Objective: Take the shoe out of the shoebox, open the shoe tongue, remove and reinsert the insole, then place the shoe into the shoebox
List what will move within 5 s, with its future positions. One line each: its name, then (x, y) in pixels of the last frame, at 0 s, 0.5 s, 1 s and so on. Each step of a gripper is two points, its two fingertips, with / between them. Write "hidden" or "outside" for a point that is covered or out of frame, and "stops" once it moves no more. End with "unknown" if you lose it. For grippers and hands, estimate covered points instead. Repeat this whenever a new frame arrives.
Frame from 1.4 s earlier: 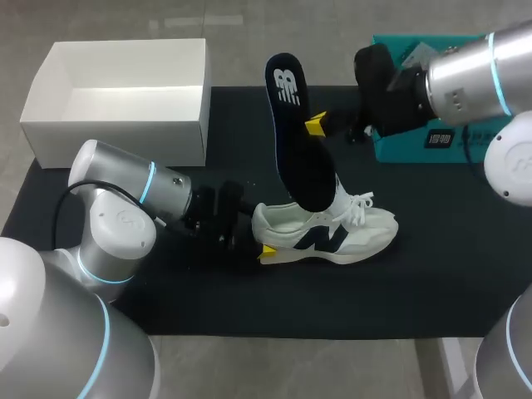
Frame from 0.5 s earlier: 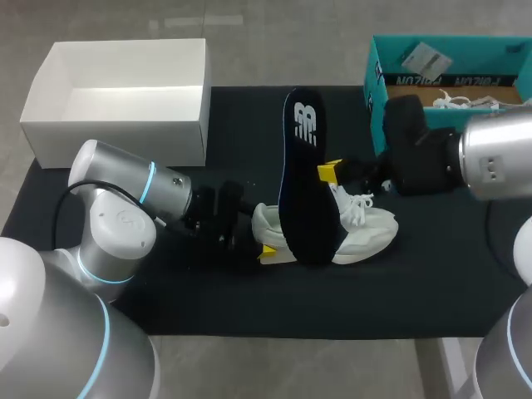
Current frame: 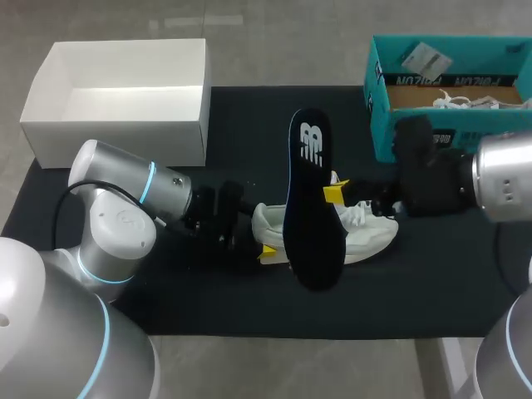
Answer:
black and blue insole: (313, 204) (320, 206) (327, 208) (333, 210) stops
left gripper: (275, 251)/(271, 219) (275, 251)/(271, 219) (275, 251)/(271, 219) (275, 251)/(271, 218) (274, 250)/(271, 214) (273, 249)/(271, 209) (273, 246)/(271, 205) (272, 240)/(272, 201) (272, 234)/(273, 196) stops
right gripper: (325, 195)/(327, 189) (332, 196)/(334, 190) (339, 197)/(341, 192) (344, 198)/(347, 193) stops

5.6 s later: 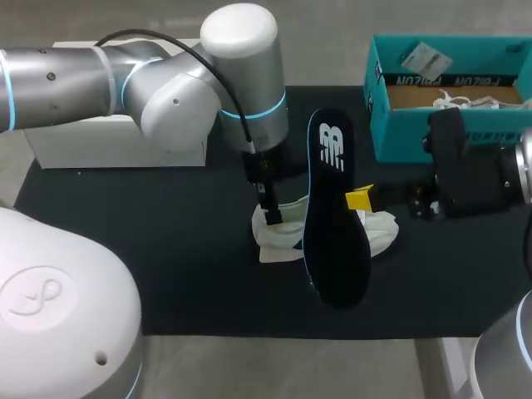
white sneaker: (323, 229) (323, 229) (323, 229) (323, 229) (323, 229) (323, 229) (323, 229) (323, 229) (323, 229) (320, 216) (321, 208)
left gripper: (276, 233)/(277, 199) (276, 233)/(277, 200) (276, 233)/(277, 200) (274, 232)/(276, 198) (283, 224)/(285, 194) (296, 217)/(298, 189) (310, 211)/(311, 185) (316, 212)/(317, 190) (316, 208)/(317, 198) (312, 194)/(313, 186) (314, 177)/(319, 172)

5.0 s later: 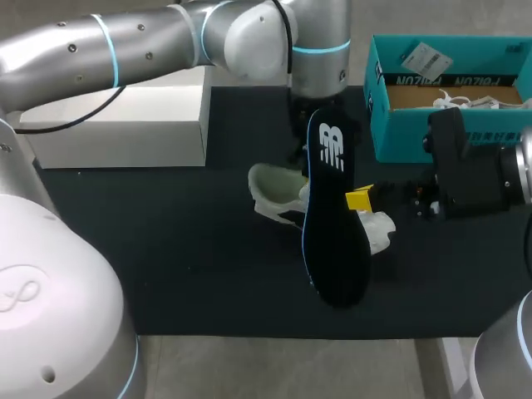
white sneaker: (321, 208) (305, 193) (301, 191) (296, 188) (293, 190) (292, 194) (294, 197) stops
left gripper: (314, 177)/(319, 172) (306, 169)/(313, 165) (302, 168)/(310, 166) (298, 167)/(306, 167) (297, 169)/(305, 169) (297, 175)/(305, 175) (300, 180)/(308, 180) (302, 182)/(316, 182) (299, 174)/(329, 176) (298, 161)/(333, 157) (297, 138)/(334, 128)

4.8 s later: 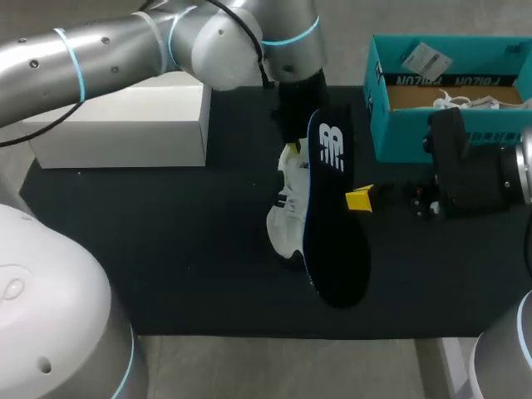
black and blue insole: (335, 213) (343, 198) (357, 178) (374, 154) (367, 127) (364, 118) (364, 115) (365, 102) (360, 84) (349, 83) (347, 83)
left gripper: (298, 152)/(334, 145) (297, 116)/(334, 104) (294, 92)/(328, 72) (288, 93)/(312, 64) (292, 98)/(311, 70) (293, 95)/(312, 69) (299, 81)/(314, 46) (305, 87)/(316, 50) (318, 103)/(325, 64) (329, 110)/(336, 67) (340, 93)/(343, 78)
right gripper: (347, 200)/(349, 195) (357, 187)/(358, 185) (373, 166)/(374, 168) (390, 141)/(392, 145) (384, 113)/(385, 117) (380, 102)/(381, 107) (380, 99)/(381, 103) (381, 85)/(383, 90) (374, 66)/(377, 71) (359, 65)/(362, 68) (356, 66)/(359, 69)

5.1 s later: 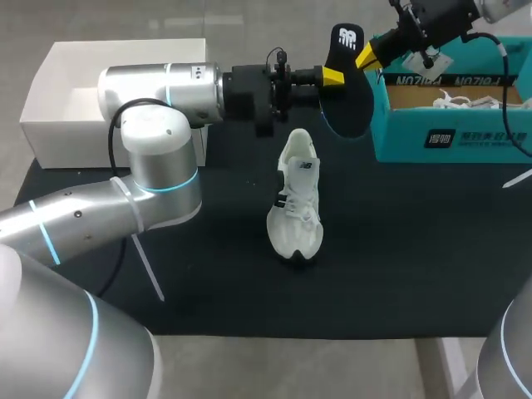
black and blue insole: (347, 83) (347, 78) (336, 75) (328, 74) (325, 74) (324, 76) (319, 80) (316, 83) (315, 88) (313, 95) (312, 102)
left gripper: (342, 89)/(344, 81) (343, 91)/(344, 86) (331, 83)/(333, 77) (323, 79)/(325, 72) (321, 80)/(322, 71) (321, 78)/(321, 71) (316, 78)/(315, 74) (314, 75)/(313, 76) (312, 74)/(311, 78) (310, 77)/(309, 81) (308, 80)/(307, 84)
right gripper: (356, 66)/(359, 69) (352, 44)/(362, 61) (370, 48)/(378, 79) (377, 51)/(385, 92) (372, 54)/(380, 93) (368, 55)/(377, 93) (365, 55)/(373, 93) (366, 54)/(374, 93) (367, 54)/(374, 94) (367, 54)/(372, 95) (367, 54)/(370, 96)

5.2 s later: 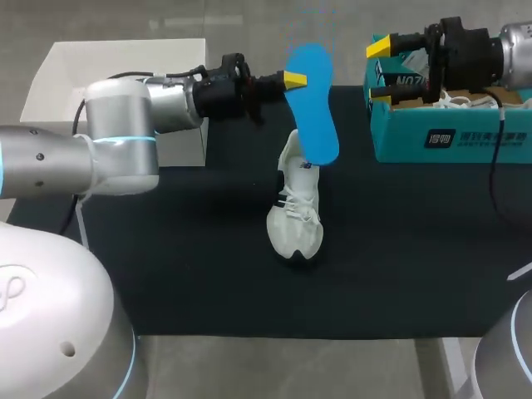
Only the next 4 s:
black and blue insole: (312, 105) (312, 105) (313, 105) (313, 106) (317, 101) (320, 97) (323, 94) (323, 97) (323, 100)
left gripper: (307, 81)/(307, 86) (308, 81)/(308, 86) (309, 81)/(309, 86) (310, 81)/(310, 86) (313, 77)/(313, 82) (315, 73)/(315, 78) (318, 70)/(318, 75) (318, 73)/(318, 78) (318, 76)/(318, 81)
right gripper: (367, 54)/(369, 96) (360, 48)/(375, 83) (354, 41)/(382, 70) (347, 35)/(388, 57) (331, 35)/(378, 50) (315, 34)/(368, 43) (302, 35)/(359, 38) (298, 41)/(356, 42) (295, 47)/(352, 47)

